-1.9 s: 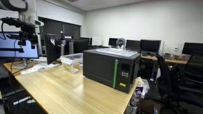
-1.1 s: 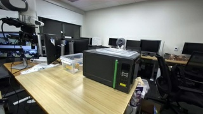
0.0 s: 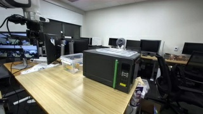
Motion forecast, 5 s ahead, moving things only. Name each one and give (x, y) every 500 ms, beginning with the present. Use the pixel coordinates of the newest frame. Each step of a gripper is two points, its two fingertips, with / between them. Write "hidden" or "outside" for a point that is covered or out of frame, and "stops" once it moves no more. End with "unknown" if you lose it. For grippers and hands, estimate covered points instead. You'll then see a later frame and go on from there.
black two-finger robot gripper: (41, 47)/(31, 48) (54, 45)/(47, 46) (60, 45)/(53, 47) (66, 46)/(58, 47) (72, 47)/(64, 47) (75, 48)/(67, 49) (78, 49)/(70, 52) (82, 50)/(74, 54) (89, 59)/(81, 61) (96, 61)/(87, 63) (101, 59)/(90, 61)

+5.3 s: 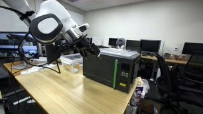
black two-finger robot gripper: (101, 60)/(90, 61) (109, 62)/(98, 64) (117, 42)/(106, 46) (116, 44)/(105, 47) (115, 45)/(104, 48) (115, 46)/(104, 49) (120, 45)/(108, 49) (122, 46)/(110, 50) (122, 49)/(110, 52) (122, 51)/(110, 53) (120, 55)/(108, 57)

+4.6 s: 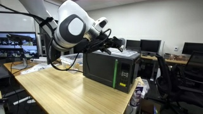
black two-finger robot gripper: (122, 51)/(110, 54) (119, 55)/(108, 57) (120, 55)/(108, 57) (123, 55)/(112, 56) (122, 57)/(111, 58) (121, 58)/(110, 60) (121, 60)/(109, 62) (120, 62)/(109, 64) (121, 63)/(110, 64) (122, 62)/(112, 64) (122, 62)/(112, 63)

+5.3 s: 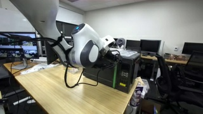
black two-finger robot gripper: (122, 62)/(112, 64) (124, 60)/(114, 62) (123, 57)/(113, 60) (121, 54)/(112, 57) (121, 55)/(111, 57) (122, 56)/(112, 59) (122, 61)/(113, 64) (120, 65)/(111, 67) stops

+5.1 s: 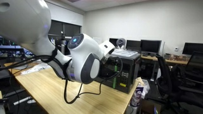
black two-finger robot gripper: (121, 66)/(111, 68) (121, 66)/(112, 68) (122, 66)/(113, 68) (122, 65)/(112, 68) (121, 65)/(112, 67) (121, 64)/(112, 67) (121, 64)/(112, 66) (121, 64)/(111, 67) (120, 64)/(110, 65) (119, 63)/(108, 64) (118, 66)/(108, 66)

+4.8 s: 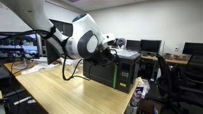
black two-finger robot gripper: (119, 64)/(108, 65) (118, 68)/(108, 68) (117, 69)/(109, 70) (115, 65)/(107, 67) (108, 51)/(99, 51) (103, 45)/(94, 45) (99, 45)/(91, 46) (96, 45)/(88, 46) (91, 48)/(83, 48) (84, 54)/(77, 53) (88, 57)/(79, 55)

